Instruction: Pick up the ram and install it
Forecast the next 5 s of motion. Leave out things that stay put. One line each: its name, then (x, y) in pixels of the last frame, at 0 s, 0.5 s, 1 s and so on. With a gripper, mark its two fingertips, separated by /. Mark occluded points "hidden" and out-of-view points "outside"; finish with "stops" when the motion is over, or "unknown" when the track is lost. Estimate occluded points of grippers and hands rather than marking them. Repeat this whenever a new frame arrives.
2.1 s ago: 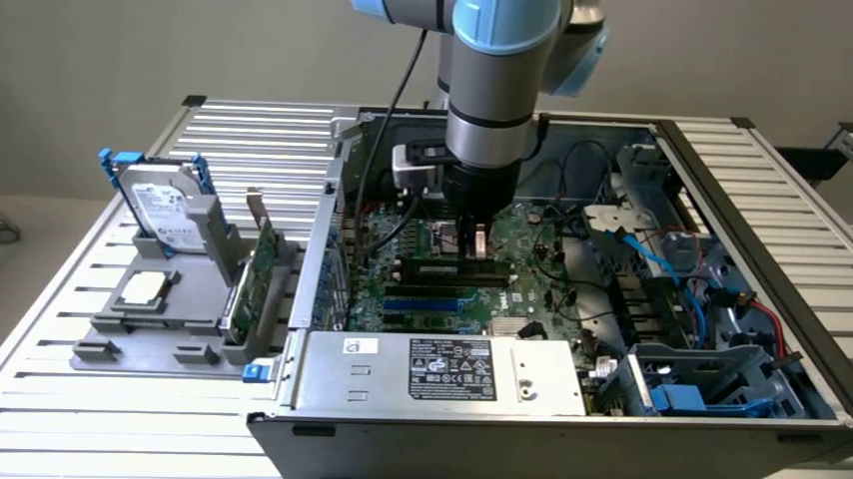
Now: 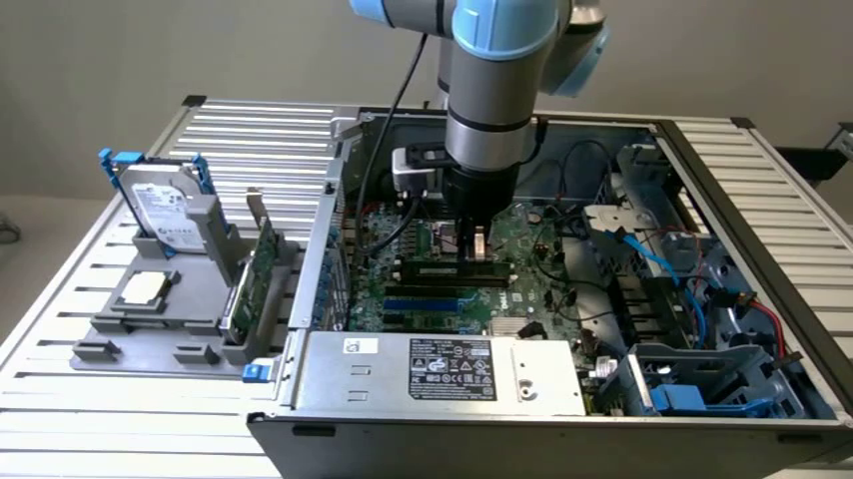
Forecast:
gripper: (464, 269)/(464, 272) (463, 270)/(463, 272) (463, 270)/(463, 272) (463, 270)/(463, 273) (463, 271)/(463, 273) (463, 272)/(463, 274) (463, 272)/(463, 275) (462, 269)/(464, 278) (461, 261)/(465, 281) (459, 258)/(462, 279) (458, 253)/(462, 274)

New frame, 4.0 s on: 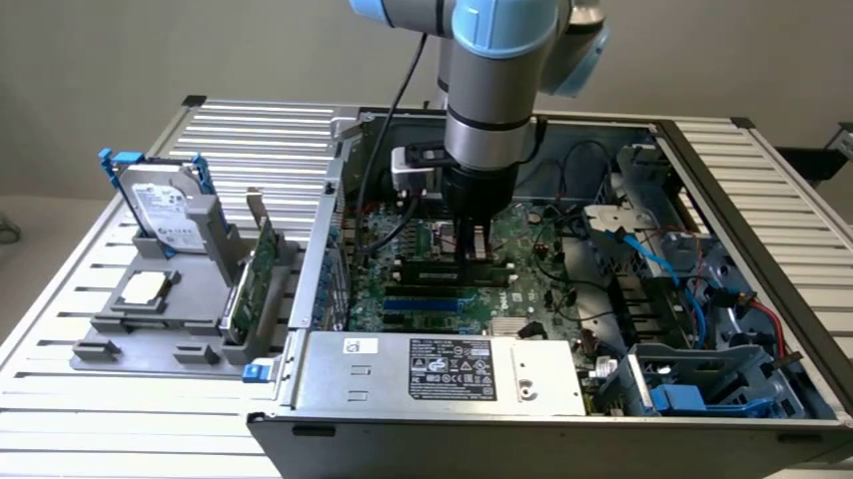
gripper: (461, 261)/(465, 281) (459, 258)/(462, 279) (458, 253)/(462, 274) (458, 245)/(462, 267) (459, 237)/(463, 259) (459, 241)/(462, 256) (461, 248)/(461, 249) stops

